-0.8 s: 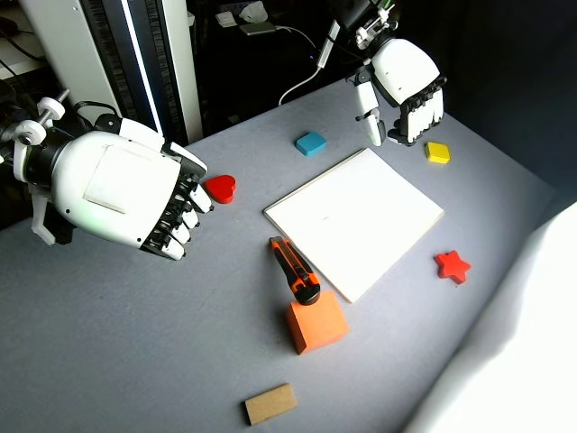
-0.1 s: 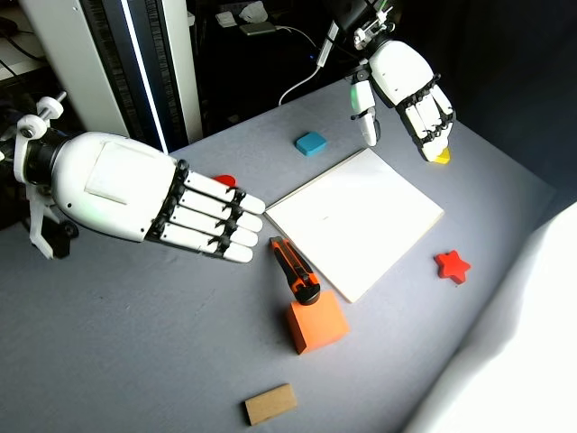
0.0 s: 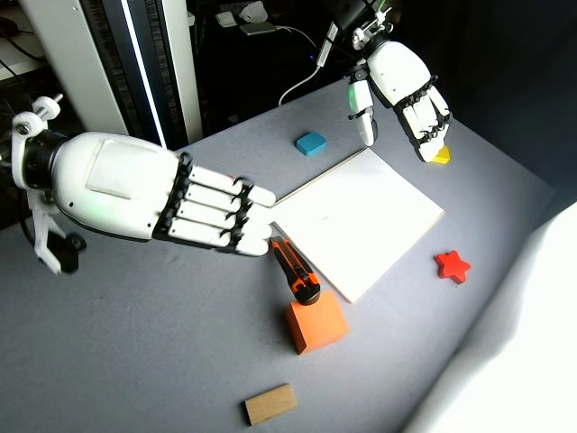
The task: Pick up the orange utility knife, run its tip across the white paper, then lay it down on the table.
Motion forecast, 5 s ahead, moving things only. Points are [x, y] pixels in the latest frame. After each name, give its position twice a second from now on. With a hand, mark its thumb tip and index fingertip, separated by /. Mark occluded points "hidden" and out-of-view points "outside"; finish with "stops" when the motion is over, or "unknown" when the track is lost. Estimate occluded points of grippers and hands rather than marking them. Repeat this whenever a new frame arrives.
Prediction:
orange cube: [317, 323] [317, 323] [317, 323] [317, 323] [317, 323] [317, 323] [317, 323] [318, 323] [301, 328] [294, 332] [294, 332]
left robot hand: [216, 195]/[274, 199] [262, 207]/[330, 206] [267, 228]/[332, 220] [271, 248]/[333, 235] [276, 266]/[336, 248] [280, 273]/[343, 254] [283, 274]/[345, 256] [294, 271]/[339, 260] [299, 266]/[318, 267] [293, 257]/[306, 262] [347, 244]/[357, 245]
right robot hand: [370, 144]/[425, 161] [363, 151]/[417, 168] [358, 153]/[414, 170] [353, 155]/[410, 172] [349, 157]/[407, 174] [350, 157]/[408, 174] [352, 159]/[410, 176] stops

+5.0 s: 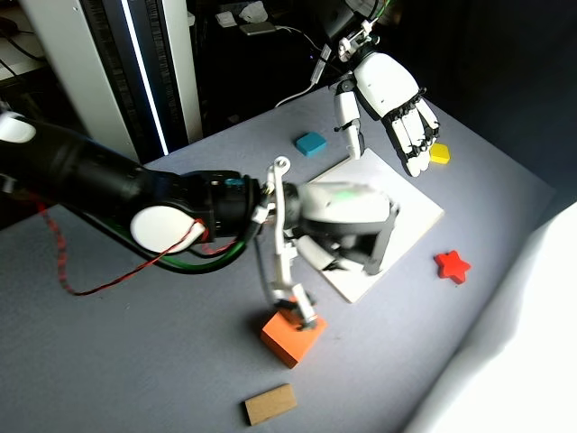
orange and black utility knife: hidden hidden [365, 217] [365, 221] [353, 227] [347, 237] [369, 245] [318, 249] [266, 253] [270, 255] [274, 256]
left robot hand: [347, 244]/[357, 245] [361, 232]/[368, 235] [374, 227]/[380, 232] [373, 232]/[379, 236] [361, 237]/[367, 241] [354, 246]/[361, 249] [369, 254]/[379, 257] [315, 252]/[325, 257] [261, 250]/[270, 256] [260, 247]/[287, 253] [259, 244]/[304, 250]

